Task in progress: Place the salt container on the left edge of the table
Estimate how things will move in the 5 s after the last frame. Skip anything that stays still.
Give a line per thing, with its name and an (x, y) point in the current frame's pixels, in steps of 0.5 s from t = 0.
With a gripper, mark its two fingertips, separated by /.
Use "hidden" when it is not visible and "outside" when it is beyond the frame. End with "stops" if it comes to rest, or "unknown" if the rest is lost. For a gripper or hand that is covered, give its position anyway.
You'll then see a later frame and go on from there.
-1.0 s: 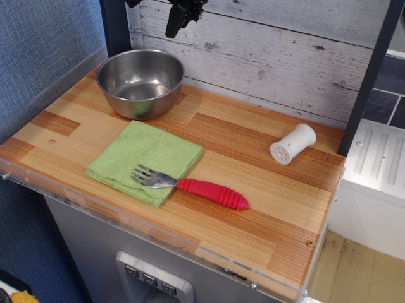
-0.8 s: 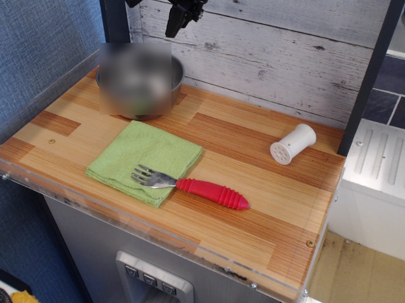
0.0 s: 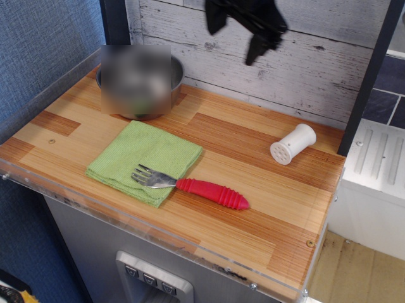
white salt shaker: (293, 144) (293, 144) (293, 144) (291, 143) (283, 136) (279, 133) (270, 103) (225, 67) (156, 43) (120, 70) (84, 98)
black robot gripper: (212, 34)/(249, 64) (252, 88)/(289, 114) (279, 131)/(309, 163) (279, 130)/(305, 159) (273, 132)/(291, 148) (268, 128)/(287, 145) (258, 99)/(278, 115) (211, 64)/(236, 79) (139, 42)/(171, 54) (104, 70)/(135, 78) (69, 98)/(99, 103)

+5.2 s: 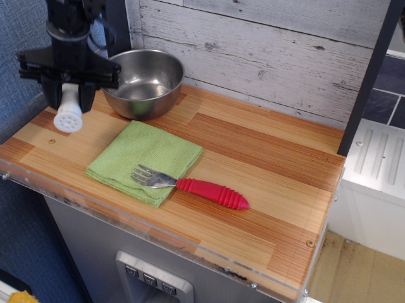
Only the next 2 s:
white salt shaker: (70, 109) (73, 120) (76, 128) stops
black robot gripper: (55, 109)/(84, 112) (60, 121)/(87, 123) (60, 131)/(92, 132) (52, 128)/(98, 129) (43, 105)/(91, 105)

